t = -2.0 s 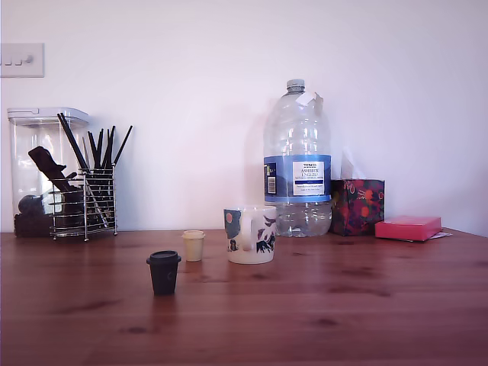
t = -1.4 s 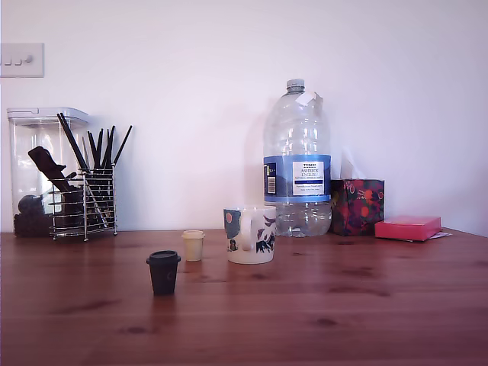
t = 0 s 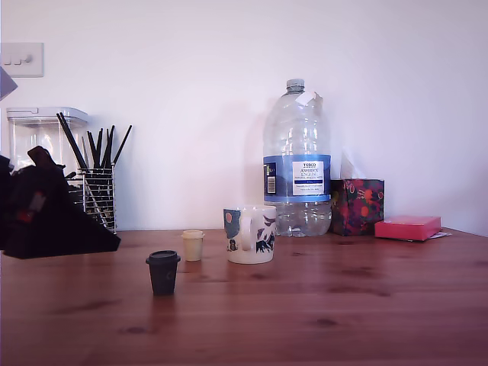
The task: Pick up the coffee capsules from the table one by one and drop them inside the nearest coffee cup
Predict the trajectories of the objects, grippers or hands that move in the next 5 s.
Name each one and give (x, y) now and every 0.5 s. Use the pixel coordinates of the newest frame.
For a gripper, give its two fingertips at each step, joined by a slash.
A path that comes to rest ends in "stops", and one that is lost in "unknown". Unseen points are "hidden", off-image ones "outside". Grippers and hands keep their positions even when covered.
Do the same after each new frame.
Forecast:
black coffee capsule: (163, 272) (163, 272) (163, 272) (164, 270) (176, 243) (207, 173) (225, 153) (239, 170) (246, 178) hidden hidden
black robot gripper: (118, 244)/(109, 237) (167, 258)/(154, 247) (187, 270)/(170, 256) (179, 283)/(172, 272) (188, 254)/(182, 246) (218, 183)/(211, 181) (235, 162)/(229, 162) (249, 178)/(242, 178) (254, 184)/(246, 183) (250, 178)/(240, 177) (244, 169)/(233, 168)

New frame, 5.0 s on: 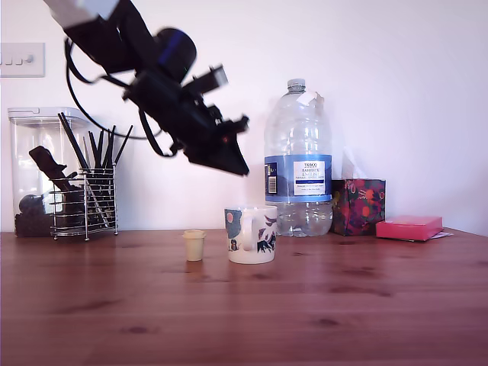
cream coffee capsule: (193, 245) (193, 245) (193, 245) (193, 245) (193, 245) (193, 245) (193, 243) (192, 234) (203, 201) (234, 185) (246, 176)
black robot gripper: (246, 173)/(236, 172) (208, 167)/(198, 168) (163, 188)/(155, 188) (182, 213)/(172, 209) (197, 233)/(186, 227) (204, 246)/(192, 238) (208, 254)/(197, 245) (202, 246)/(196, 239) (212, 211)/(207, 208) (241, 196)/(235, 194) (253, 187)/(248, 185)

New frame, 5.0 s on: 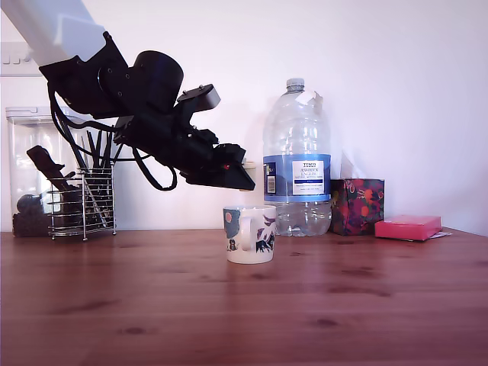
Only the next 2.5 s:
black robot gripper: (253, 187)/(248, 185) (258, 187)/(242, 185) (244, 168)/(229, 167) (189, 119)/(176, 120) (111, 108)/(101, 109) outside

